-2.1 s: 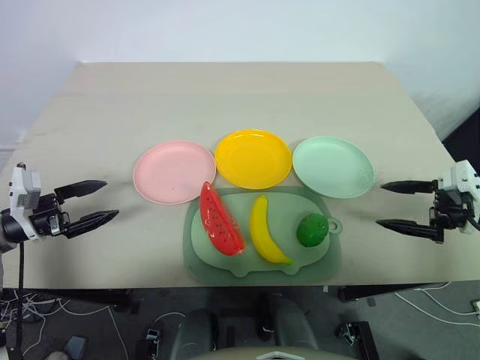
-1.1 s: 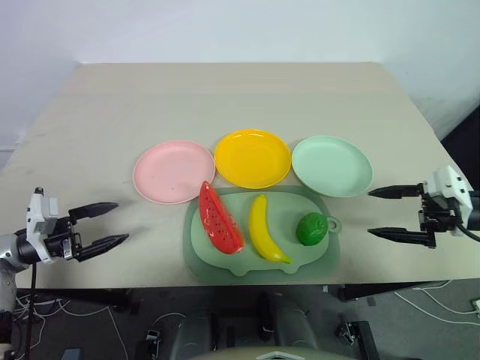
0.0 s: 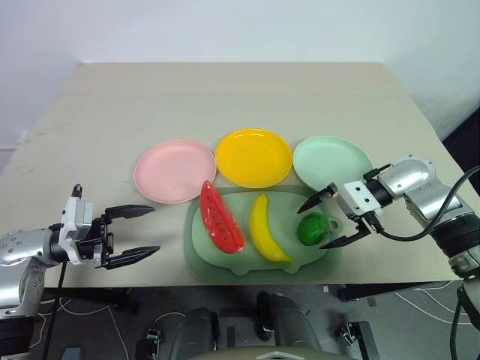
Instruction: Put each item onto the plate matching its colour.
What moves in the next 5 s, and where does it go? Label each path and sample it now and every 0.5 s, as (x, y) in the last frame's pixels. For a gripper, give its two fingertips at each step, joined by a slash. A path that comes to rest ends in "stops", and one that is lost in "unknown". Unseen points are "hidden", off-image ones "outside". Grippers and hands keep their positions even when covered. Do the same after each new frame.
green lime: (312, 229) (312, 230) (314, 215) (325, 155) (332, 159) (338, 164) hidden hidden hidden (341, 164) (341, 164)
left gripper: (155, 209)/(161, 247) (159, 211)/(162, 250) (162, 208)/(162, 249) (167, 200)/(165, 242) (169, 199)/(166, 241) (171, 198)/(167, 240) (171, 197)/(168, 239) (171, 196)/(169, 238) stops
right gripper: (297, 212)/(319, 248) (294, 216)/(315, 249) (300, 204)/(312, 229) (316, 140)/(311, 163) (318, 139)/(314, 166) (320, 137)/(317, 169) (271, 173)/(288, 209) (248, 213)/(277, 244) (243, 223)/(273, 249) (242, 218)/(269, 239) (246, 220)/(262, 229)

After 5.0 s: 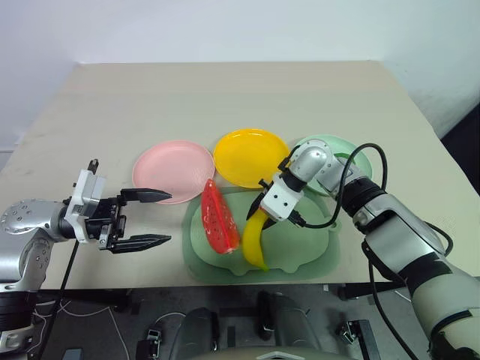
yellow banana: (254, 236) (247, 206) (241, 169) (253, 142) (250, 154) stops
left gripper: (173, 196)/(172, 237) (173, 193)/(173, 234) (174, 191)/(174, 233) (175, 193)/(175, 233) (176, 193)/(175, 233) (182, 191)/(179, 232) (190, 181)/(185, 220) (207, 167)/(207, 198) (227, 162)/(249, 180) (211, 171)/(237, 185) (215, 199)/(240, 214)
right gripper: (246, 220)/(262, 229) (243, 190)/(255, 205) (243, 154)/(249, 175) (265, 133)/(261, 151) (266, 136)/(258, 161) (279, 114)/(276, 148) (310, 133)/(310, 169) (315, 146)/(315, 183) (309, 148)/(310, 185) (303, 151)/(304, 188) (300, 152)/(301, 188)

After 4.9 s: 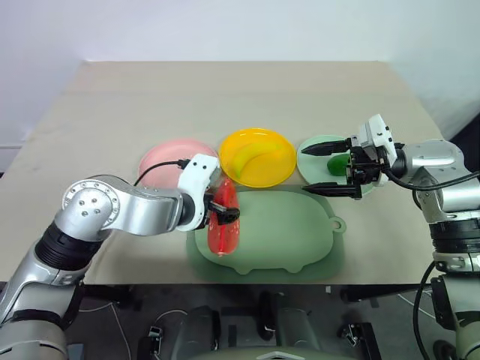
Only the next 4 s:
red watermelon slice: (223, 219) (227, 218) (231, 220) (235, 221) (208, 191) (181, 161) (179, 159) (183, 162) (184, 162)
left gripper: (215, 198)/(239, 214) (221, 208)/(242, 219) (224, 210)/(246, 220) (227, 213)/(251, 222) (200, 186)/(222, 191) (174, 158)/(194, 160) (169, 151)/(190, 152) (158, 113)/(171, 115) (63, 112)/(82, 116)
right gripper: (301, 151)/(301, 187) (299, 156)/(300, 193) (302, 173)/(308, 212) (305, 184)/(313, 224) (303, 181)/(312, 220) (302, 177)/(310, 216) (300, 175)/(308, 214) (300, 178)/(307, 217) (329, 170)/(326, 204)

